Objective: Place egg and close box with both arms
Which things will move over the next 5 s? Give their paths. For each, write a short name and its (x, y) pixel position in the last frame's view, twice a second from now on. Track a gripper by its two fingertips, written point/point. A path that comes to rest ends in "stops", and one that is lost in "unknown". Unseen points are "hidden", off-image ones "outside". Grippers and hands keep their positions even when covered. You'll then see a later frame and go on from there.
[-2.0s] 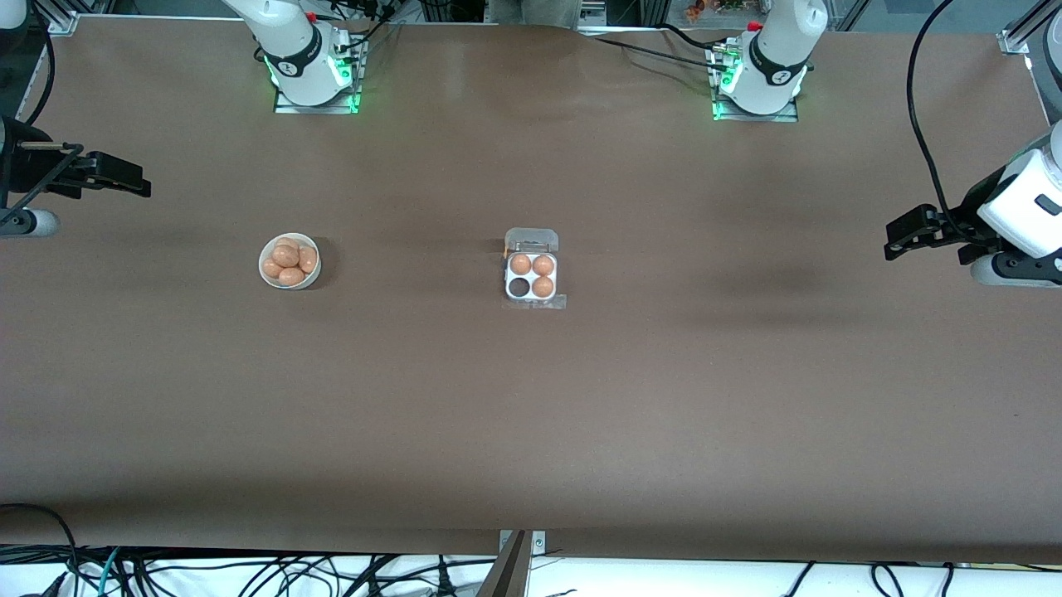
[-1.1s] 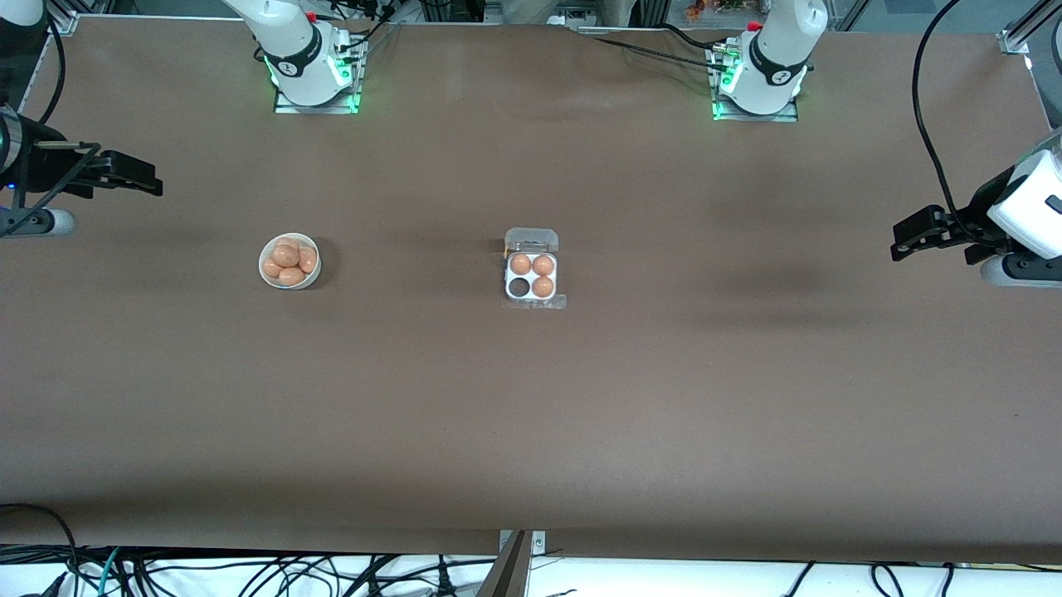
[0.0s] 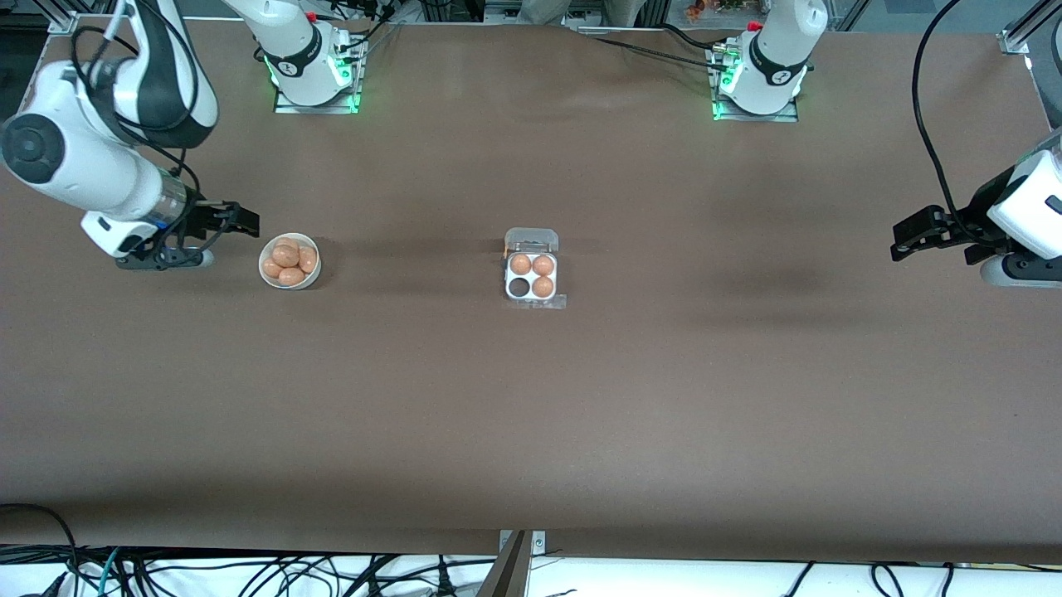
brown egg: (285, 255) (285, 255) (285, 255) hidden hidden hidden hidden hidden (516, 287) (518, 286) hidden
robot's right gripper: (204, 234)/(253, 232) (240, 253)/(285, 251) (262, 256)/(304, 254) (272, 257)/(298, 256) (272, 259)/(293, 258) (203, 236)/(230, 235) (158, 197)/(189, 197) (318, 258)/(346, 261) (432, 283)/(456, 286) (490, 287)/(512, 291) (505, 285)/(526, 290)

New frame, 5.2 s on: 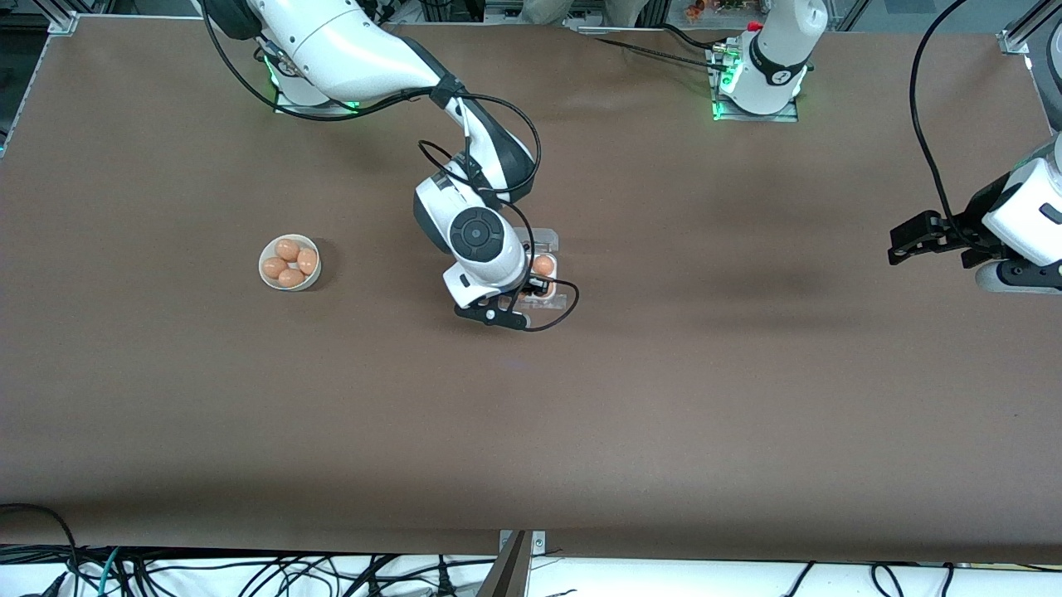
robot's left gripper: (893, 258)/(962, 260) (891, 258)/(959, 260) (874, 257)/(940, 261) (760, 220)/(813, 226) (634, 179)/(640, 178) (569, 179)/(570, 179) (544, 202)/(544, 202) (532, 236)/(532, 236) (592, 267)/(609, 265) (704, 309)/(762, 305) (774, 326)/(835, 318)
robot's right gripper: (505, 286)/(526, 291) (509, 282)/(533, 289) (498, 281)/(540, 292) (443, 280)/(490, 292) (305, 264)/(360, 271) (160, 220)/(217, 223) (104, 203)/(162, 204) (125, 204)/(182, 203) (130, 202)/(187, 199) (117, 200)/(176, 199) (106, 200)/(167, 199)

